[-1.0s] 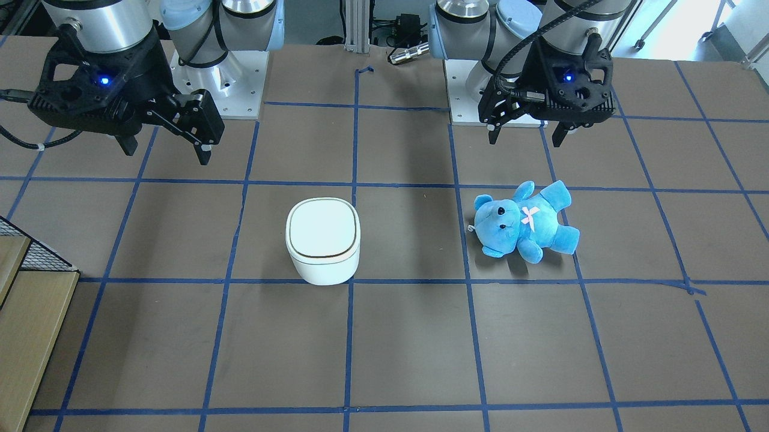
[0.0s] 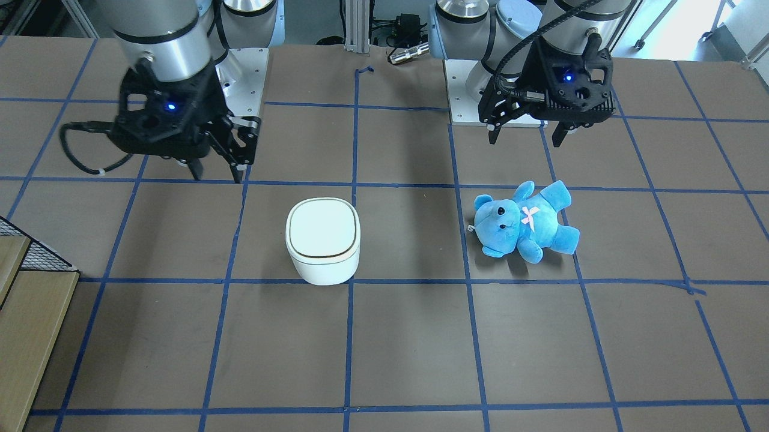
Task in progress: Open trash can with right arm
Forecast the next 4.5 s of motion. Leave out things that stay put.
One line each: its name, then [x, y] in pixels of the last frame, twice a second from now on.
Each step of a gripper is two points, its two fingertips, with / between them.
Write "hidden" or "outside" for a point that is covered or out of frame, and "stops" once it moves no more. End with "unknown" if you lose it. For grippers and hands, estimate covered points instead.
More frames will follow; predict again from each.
white trash can lid: [322, 226] [322, 226] [322, 226] [322, 226] [326, 223] [331, 218] [336, 214] stops
robot's right gripper: [239, 178]/[197, 175] [277, 216]/[277, 216] [296, 218]/[296, 218] [306, 221]/[306, 221] [306, 222]/[306, 222] [306, 214]/[296, 213] [283, 183]/[225, 179] [206, 175]/[137, 170] [194, 173]/[123, 166] [194, 172]/[124, 165]

